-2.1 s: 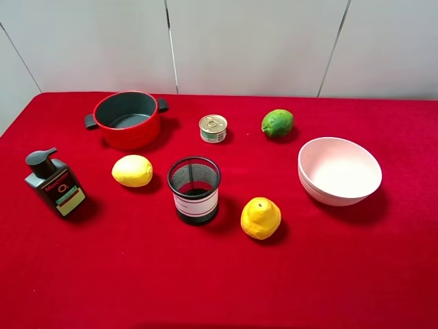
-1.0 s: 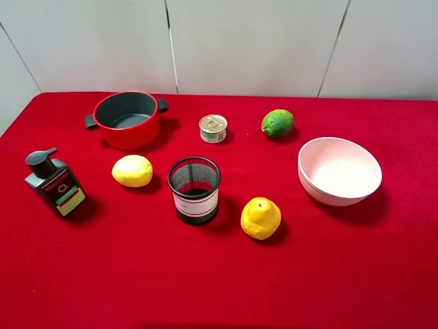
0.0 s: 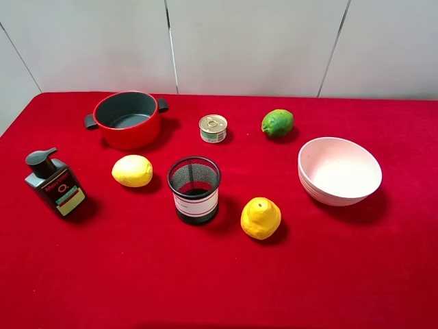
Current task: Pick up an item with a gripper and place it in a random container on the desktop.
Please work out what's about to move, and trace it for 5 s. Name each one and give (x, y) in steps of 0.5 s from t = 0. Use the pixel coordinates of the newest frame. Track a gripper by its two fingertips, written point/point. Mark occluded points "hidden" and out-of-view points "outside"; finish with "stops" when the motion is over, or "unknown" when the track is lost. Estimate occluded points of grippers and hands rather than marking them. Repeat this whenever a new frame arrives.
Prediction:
black pump bottle: (56, 183) (56, 183) (56, 183) (56, 183) (56, 183) (56, 183) (56, 183) (56, 183) (56, 183) (56, 183) (47, 171)
black robot gripper: outside outside outside outside (26, 174)/(1, 157) (58, 183)/(12, 164) (75, 192)/(39, 176) (67, 191)/(45, 178) (61, 188)/(50, 179) (61, 188)/(50, 179) (52, 175)/(41, 167)

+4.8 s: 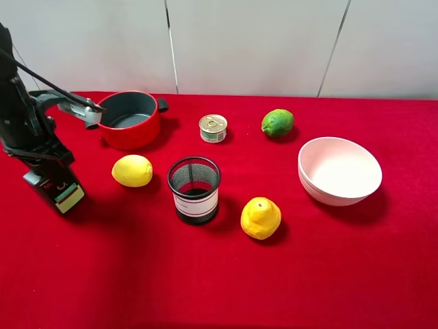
black pump bottle: (54, 180) (33, 152) (35, 104) (48, 76) (70, 70) (93, 83) (106, 95) (114, 97) (121, 100) (124, 102) (125, 102)
black robot gripper: (59, 185)/(48, 176) (38, 155)/(26, 147) (39, 106)/(28, 99) (51, 74)/(40, 70) (73, 67)/(62, 64) (96, 80)/(85, 77) (109, 92)/(100, 88) (117, 94)/(108, 91) (121, 95)/(105, 90) (122, 96)/(100, 89) (122, 95)/(97, 87)

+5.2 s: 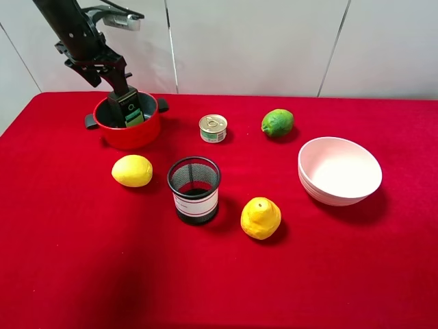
black robot gripper: (123, 95)/(95, 86) (111, 71)/(79, 61) (99, 46)/(66, 39) outside outside outside outside outside outside outside outside

